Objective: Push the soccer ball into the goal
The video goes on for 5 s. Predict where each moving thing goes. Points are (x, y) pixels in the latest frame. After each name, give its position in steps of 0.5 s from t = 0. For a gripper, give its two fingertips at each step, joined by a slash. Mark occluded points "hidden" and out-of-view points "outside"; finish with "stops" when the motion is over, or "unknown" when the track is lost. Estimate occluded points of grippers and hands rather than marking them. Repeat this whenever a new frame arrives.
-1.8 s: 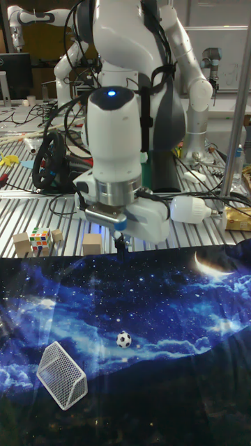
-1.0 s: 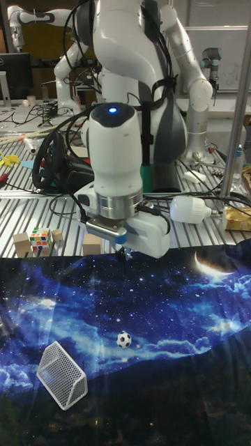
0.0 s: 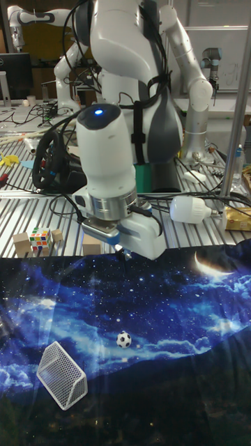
robot gripper: (124, 274)/(126, 275) (124, 276)/(127, 277) (132, 282)/(134, 284) (143, 291)/(145, 293) (150, 300)/(152, 302) (153, 309)/(155, 311) (151, 318)/(153, 320) (148, 324)/(150, 327) (144, 329)/(145, 331) (139, 333)/(141, 336) (133, 337)/(135, 339)

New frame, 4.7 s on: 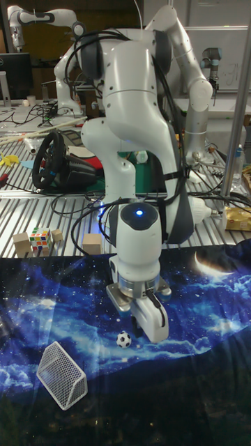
small soccer ball: (124, 340) (118, 342) (112, 345) (107, 348) (104, 350) (105, 351) (105, 352) (105, 353) (105, 353) (105, 353) (102, 355)
robot gripper: (138, 334)/(140, 337) (130, 338)/(132, 341) (122, 342)/(124, 344) (117, 345)/(119, 347) (115, 347)/(116, 349) (115, 347)/(116, 349) (115, 347)/(116, 350) (115, 348)/(117, 350) (115, 348)/(117, 351) (115, 349)/(117, 351) (112, 351)/(114, 353)

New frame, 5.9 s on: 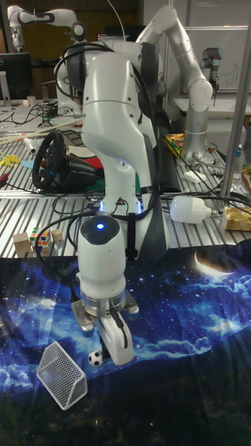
small soccer ball: (96, 359) (90, 363) (82, 368) (76, 372) (67, 378) (59, 383) (57, 384) stops
white mesh toy goal: (62, 376) (62, 376) (62, 376) (61, 376) (60, 378) (58, 379) stops
robot gripper: (106, 355)/(107, 358) (100, 358)/(101, 360) (92, 361)/(94, 364) (87, 364)/(89, 366) (81, 366)/(83, 368) (76, 369)/(77, 371) (84, 361)/(86, 363) (95, 349)/(97, 351) (102, 332)/(105, 334) (106, 318)/(109, 320) (104, 302)/(107, 303)

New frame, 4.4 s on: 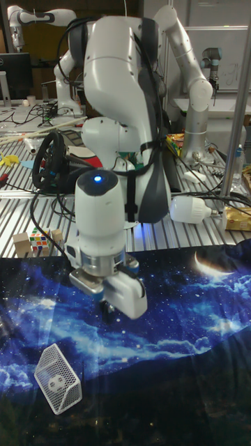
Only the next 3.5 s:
robot gripper: (107, 322)/(109, 323) (104, 305)/(107, 306) (104, 295)/(107, 296) (104, 288)/(107, 289) (104, 281)/(108, 282) (111, 273)/(115, 274) (123, 262)/(127, 262) (133, 254)/(136, 254)

